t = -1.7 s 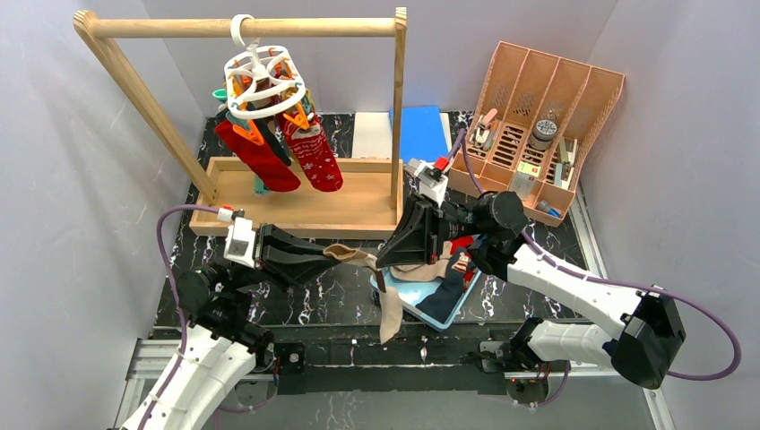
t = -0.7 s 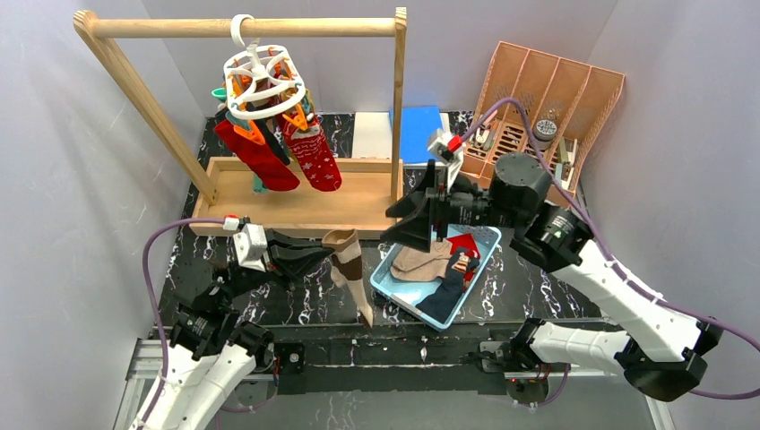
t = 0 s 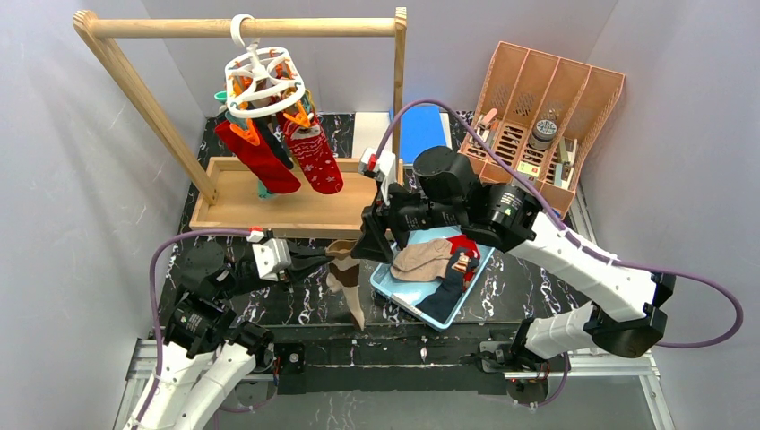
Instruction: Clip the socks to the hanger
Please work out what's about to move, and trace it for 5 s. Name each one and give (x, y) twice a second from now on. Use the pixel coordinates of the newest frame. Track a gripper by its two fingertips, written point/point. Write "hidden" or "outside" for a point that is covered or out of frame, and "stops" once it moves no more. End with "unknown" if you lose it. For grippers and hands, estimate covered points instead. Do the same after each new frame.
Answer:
brown and beige striped sock: (346, 278) (346, 279) (344, 279) (344, 272) (340, 278) (339, 280) (343, 275) (334, 272) (317, 255) (299, 227) (298, 223)
robot's left gripper: (334, 254)/(335, 256) (335, 256)/(336, 259) (335, 256)/(335, 259) (333, 250)/(337, 266) (335, 250)/(337, 257) (337, 249)/(337, 252) (332, 245)/(336, 255) (327, 244)/(328, 247) (303, 223)/(305, 225) (280, 198)/(283, 199) (280, 198)/(283, 200)
robot's right gripper: (350, 252)/(360, 228) (343, 247)/(357, 224) (345, 251)/(354, 236) (344, 240)/(344, 240) (343, 244)/(343, 244) (339, 244)/(339, 244) (338, 244)/(338, 244) (333, 250)/(344, 233) (335, 208)/(356, 183) (316, 206)/(339, 183) (359, 251)/(379, 228)

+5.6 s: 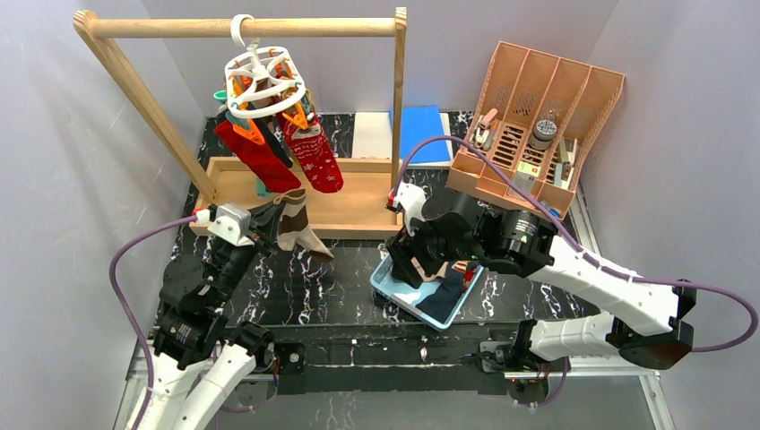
brown and beige striped sock: (299, 225) (301, 225) (301, 226) (297, 225) (298, 217) (297, 210) (296, 212) (296, 213) (296, 213) (296, 210) (294, 195)
robot's left gripper: (282, 199)/(284, 200) (287, 199)/(289, 201) (287, 199)/(290, 200) (277, 203)/(279, 204) (280, 193)/(282, 195) (281, 184)/(284, 185) (279, 181)/(282, 183) (279, 182)/(281, 183) (278, 182)/(281, 183) (277, 183)/(280, 184) (275, 173)/(278, 174)
robot's right gripper: (391, 274)/(409, 251) (380, 243)/(399, 217) (393, 13)/outside (337, 119)/(374, 86) (315, 137)/(346, 110) (289, 130)/(317, 103) (285, 120)/(315, 94) (279, 120)/(305, 97) (280, 116)/(303, 96) (285, 111)/(298, 100) (283, 110)/(295, 102)

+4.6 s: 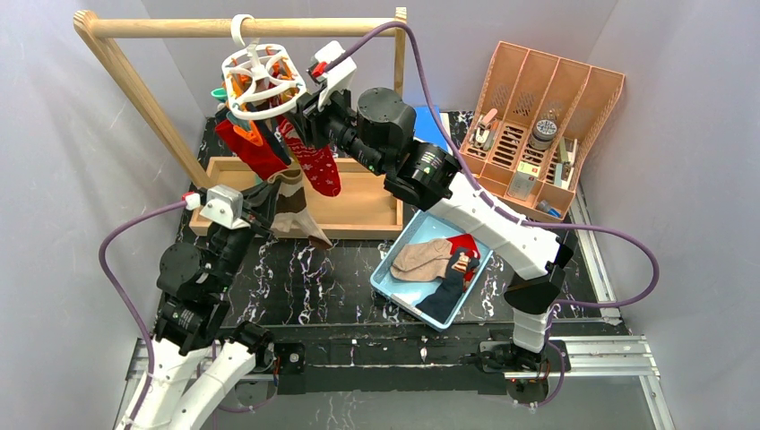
brown and beige striped sock: (296, 209) (294, 193) (296, 185) (298, 182) (297, 179) (297, 178) (298, 178) stops
robot's left gripper: (276, 177)/(279, 178) (273, 162)/(275, 163) (274, 152)/(277, 152) (278, 149)/(280, 149) (278, 147)/(280, 147) (280, 147)/(283, 147) (281, 145)/(283, 145) (281, 145)/(284, 146) (279, 146)/(282, 146) (284, 144)/(286, 144) (286, 143)/(289, 143)

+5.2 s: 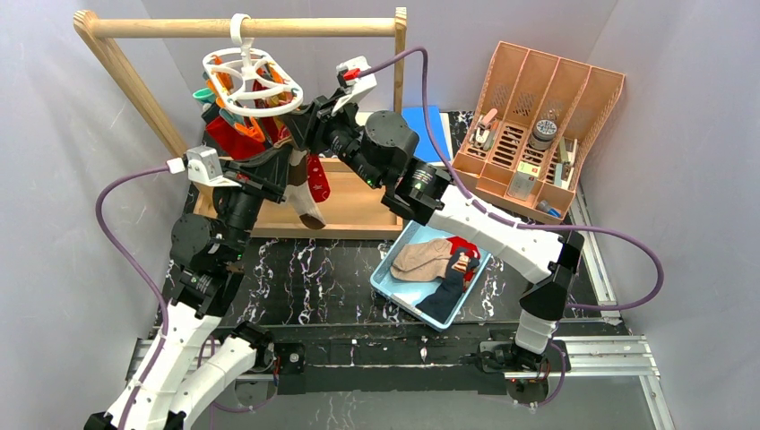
brown and beige striped sock: (300, 184) (299, 184) (304, 184) (309, 178) (309, 174) (314, 170) stops
robot's left gripper: (287, 143)/(289, 143) (285, 143)/(287, 144) (285, 143)/(287, 143) (287, 142)/(289, 143) (288, 141)/(291, 141) (290, 139)/(302, 141) (270, 149)/(306, 158) (252, 203)/(287, 204) (269, 234)/(299, 226) stops
robot's right gripper: (282, 112)/(293, 108) (281, 114)/(292, 110) (277, 119)/(296, 111) (266, 130)/(300, 113) (290, 126)/(324, 107) (357, 168)/(391, 148) (387, 183)/(423, 167) (404, 197)/(440, 187) (420, 243)/(441, 242) (411, 255)/(430, 255) (425, 243)/(425, 243)

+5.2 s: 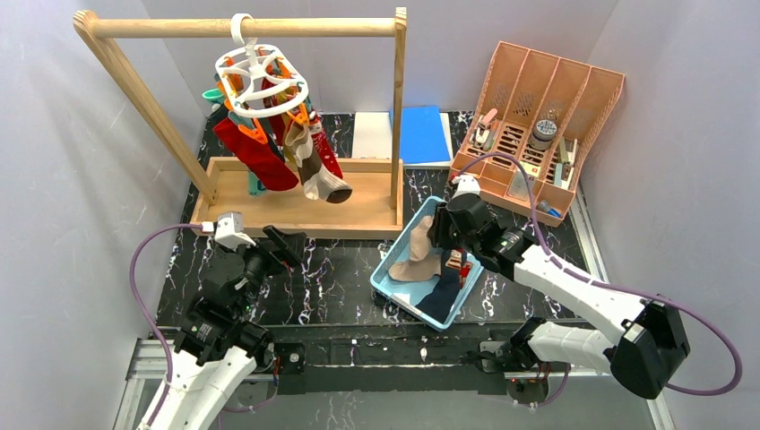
beige sock with red cuff: (427, 241) (420, 254) (419, 251) (420, 253) (420, 246) (420, 237) (393, 235) (374, 245) (362, 256) (354, 263) (356, 265)
robot's left gripper: (272, 241)/(303, 232) (275, 240)/(306, 232) (277, 239)/(308, 232) (278, 239)/(308, 232) (278, 240)/(308, 233) (328, 230)/(343, 237) (351, 232)/(350, 238) (353, 238)/(348, 244) (353, 241)/(351, 243) (351, 246)/(347, 250) (349, 251)/(348, 253)
robot's right gripper: (429, 232)/(439, 232) (415, 251)/(435, 241) (410, 228)/(428, 244) (417, 241)/(428, 257) (416, 230)/(416, 230) (417, 226)/(417, 226) (391, 224)/(391, 224) (357, 237)/(357, 237) (343, 250)/(343, 250) (351, 254)/(351, 254) (351, 249)/(351, 249)

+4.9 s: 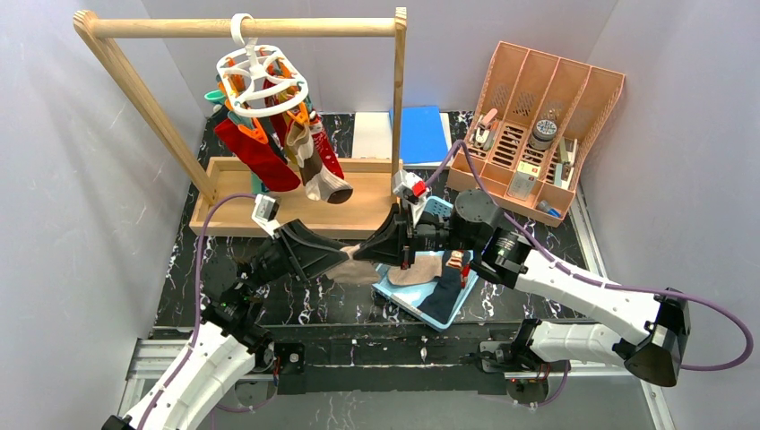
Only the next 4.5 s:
beige sock with red cuff: (356, 265) (355, 263) (339, 258) (324, 254) (313, 249) (311, 245) (318, 246) (366, 250) (394, 254) (381, 261)
robot's left gripper: (352, 247)/(348, 252) (348, 254)/(347, 255) (329, 255)/(330, 258) (317, 262)/(318, 265) (314, 259)/(315, 262) (313, 256)/(314, 259) (313, 253)/(318, 267) (301, 230)/(328, 265) (351, 222)/(361, 244) (361, 228)/(363, 248)
robot's right gripper: (352, 253)/(352, 253) (351, 248)/(351, 248) (371, 243)/(379, 227) (345, 229)/(357, 243) (327, 230)/(337, 248) (317, 233)/(326, 250) (318, 231)/(318, 231) (373, 231)/(373, 231) (385, 248)/(385, 248) (365, 256)/(365, 256)

